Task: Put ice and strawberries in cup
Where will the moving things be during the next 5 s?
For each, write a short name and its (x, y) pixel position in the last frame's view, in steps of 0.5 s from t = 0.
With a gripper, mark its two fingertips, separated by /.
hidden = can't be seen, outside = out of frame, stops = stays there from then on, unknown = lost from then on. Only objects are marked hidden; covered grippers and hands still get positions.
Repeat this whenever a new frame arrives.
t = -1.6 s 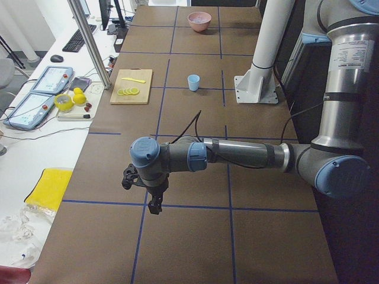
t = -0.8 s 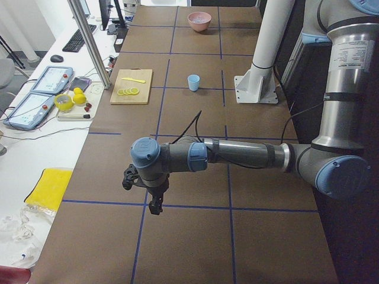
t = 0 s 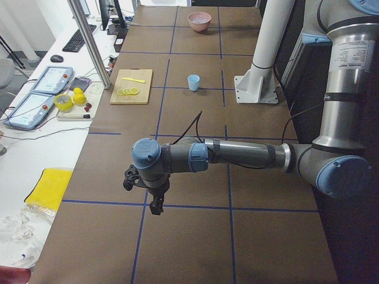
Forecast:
clear ice cube: (196, 21) (196, 21) (196, 21) (196, 21) (196, 21) (196, 21) (196, 21) (196, 21) (194, 18) (192, 12) (187, 10)
robot's right gripper: (199, 10)/(198, 5) (201, 16)/(199, 11) (202, 20)/(200, 15) (203, 22)/(201, 17) (202, 25)/(200, 19) (202, 26)/(200, 21) (202, 27)/(200, 22) (202, 27)/(200, 22) (202, 26)/(201, 25) (198, 20)/(198, 19) (194, 14)/(194, 13)

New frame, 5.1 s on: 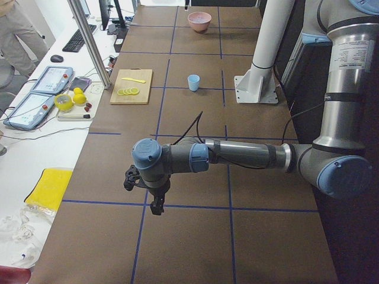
clear ice cube: (186, 9) (184, 27) (183, 45) (190, 62) (192, 69) (193, 75) hidden hidden hidden hidden hidden
robot's right gripper: (193, 15)/(192, 14) (186, 26)/(186, 25) (188, 49)/(188, 48) (196, 67)/(197, 65) (200, 79)/(201, 77) (200, 80)/(200, 78) (198, 81)/(200, 74) (192, 71)/(193, 63) (192, 48)/(190, 41) (196, 30)/(192, 24) (203, 21)/(197, 16)

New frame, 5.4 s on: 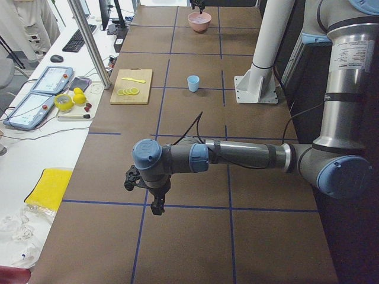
clear ice cube: (202, 21) (202, 21) (202, 21) (202, 21) (202, 21) (202, 21) (202, 21) (199, 17) (196, 12) (193, 7) (188, 12)
robot's right gripper: (206, 19)/(200, 15) (207, 20)/(199, 17) (206, 24)/(198, 20) (207, 24)/(200, 21) (208, 26)/(201, 23) (209, 26)/(203, 23) (208, 26)/(204, 24) (207, 26)/(205, 25) (206, 20)/(204, 19) (201, 13)/(200, 12) (193, 16)/(192, 15)

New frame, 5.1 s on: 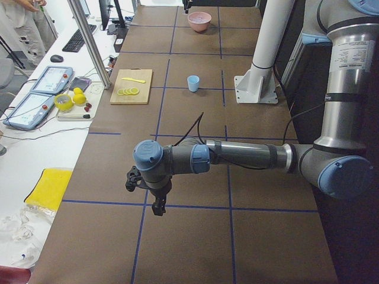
clear ice cube: (187, 12) (190, 34) (193, 52) (195, 67) (195, 75) (194, 79) hidden hidden hidden hidden hidden
robot's right gripper: (193, 19)/(191, 18) (195, 38)/(194, 37) (200, 58)/(200, 56) (202, 73)/(201, 70) (200, 81)/(200, 79) (200, 83)/(200, 81) (201, 84)/(200, 76) (198, 73)/(196, 64) (194, 49)/(190, 42) (196, 30)/(191, 25) (202, 23)/(198, 18)

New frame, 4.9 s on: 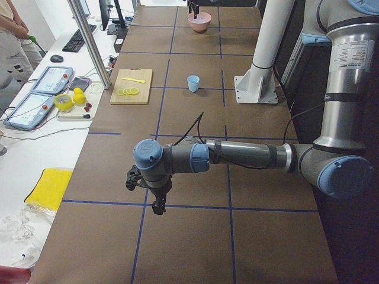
clear ice cube: (203, 19) (203, 19) (203, 19) (203, 19) (203, 19) (203, 19) (203, 19) (202, 18) (201, 17) (199, 16) (193, 12)
robot's right gripper: (202, 23)/(197, 18) (204, 23)/(199, 19) (206, 22)/(200, 18) (207, 22)/(201, 18) (208, 22)/(202, 18) (208, 22)/(203, 19) (209, 23)/(203, 20) (209, 24)/(204, 21) (208, 24)/(205, 22) (206, 23)/(204, 22) (197, 17)/(196, 15)

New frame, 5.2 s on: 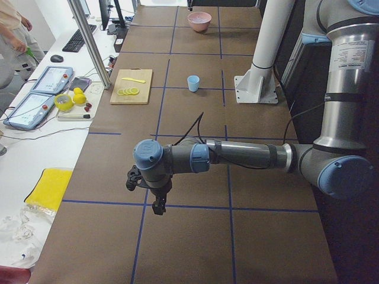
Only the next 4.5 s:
clear ice cube: (191, 10) (185, 29) (188, 46) (193, 63) (197, 79) hidden hidden hidden hidden hidden
robot's left gripper: (163, 211)/(169, 189) (163, 209)/(169, 188) (163, 209)/(169, 188) (163, 209)/(169, 188) (164, 210)/(170, 188) (164, 210)/(170, 189) (164, 209)/(169, 188) (162, 207)/(168, 185) (149, 195)/(157, 175) (143, 187)/(153, 168)
robot's right gripper: (193, 20)/(192, 18) (191, 38)/(190, 37) (197, 63)/(197, 60) (201, 80)/(201, 77) (203, 84)/(203, 81) (202, 84)/(202, 77) (193, 77)/(194, 69) (179, 57)/(178, 50) (173, 35)/(171, 29) (180, 16)/(177, 11)

